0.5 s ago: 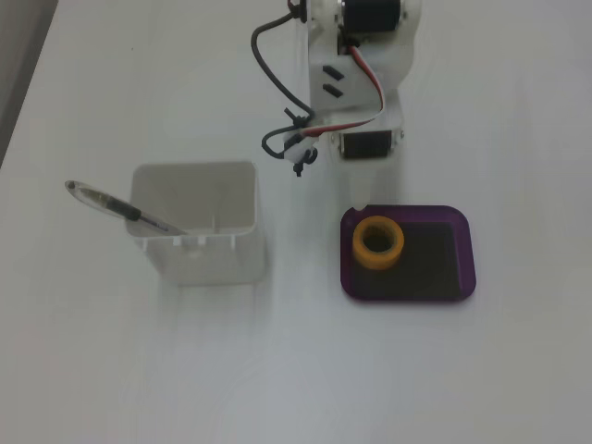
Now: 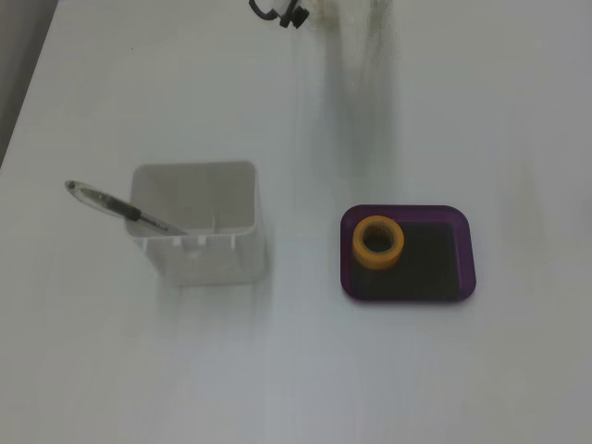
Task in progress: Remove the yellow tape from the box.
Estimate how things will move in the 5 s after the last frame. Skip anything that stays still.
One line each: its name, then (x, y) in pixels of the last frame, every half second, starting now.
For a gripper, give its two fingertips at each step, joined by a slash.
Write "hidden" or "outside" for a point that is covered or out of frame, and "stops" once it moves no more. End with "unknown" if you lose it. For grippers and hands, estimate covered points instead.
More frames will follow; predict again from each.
yellow tape roll: (378, 242) (378, 242) (378, 242) (378, 242) (378, 242) (378, 242) (378, 237) (380, 213) (373, 161) (366, 150) (364, 153)
white robot gripper: outside outside (360, 161)/(360, 155) (379, 240)/(378, 213) (379, 244)/(378, 218) (381, 245)/(379, 220) (379, 233)/(378, 219) (380, 206)/(380, 196) (373, 154)/(373, 145) (367, 145)/(367, 134) (368, 137)/(367, 126)

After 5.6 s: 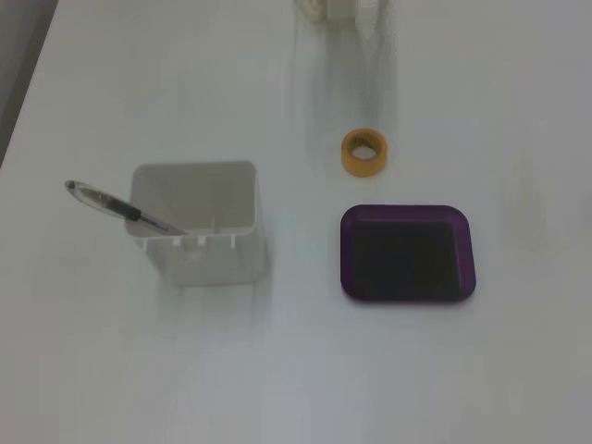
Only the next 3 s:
white robot gripper: (367, 37)/(365, 20) (334, 84)/(335, 77) (338, 102)/(338, 98) (338, 97)/(338, 93) stops

